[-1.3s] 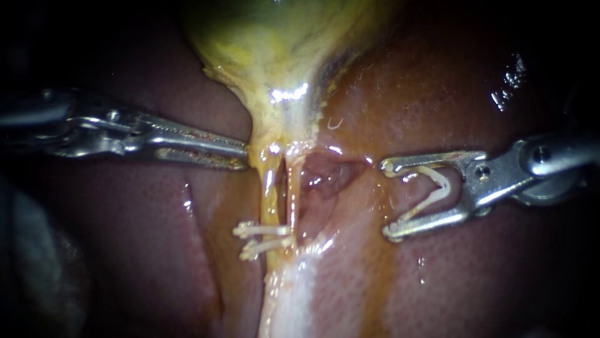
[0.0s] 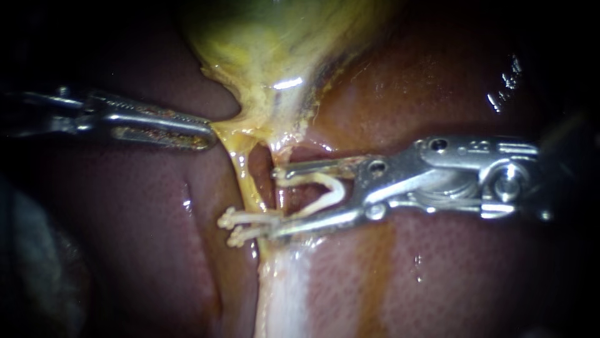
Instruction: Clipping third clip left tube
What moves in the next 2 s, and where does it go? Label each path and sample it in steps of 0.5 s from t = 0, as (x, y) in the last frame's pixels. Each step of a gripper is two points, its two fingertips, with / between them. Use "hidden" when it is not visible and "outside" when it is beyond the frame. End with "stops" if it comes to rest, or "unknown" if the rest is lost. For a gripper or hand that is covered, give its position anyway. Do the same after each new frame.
white surgical clip: (311, 200) (288, 194) (265, 188) (247, 176) (231, 163)
yellow cystic duct: (247, 185) (247, 185) (247, 184) (248, 178) (248, 171)
right gripper: (275, 174)/(268, 233) (255, 172)/(247, 222) (235, 169)/(226, 211) (216, 159)/(204, 199) (198, 146)/(183, 185)

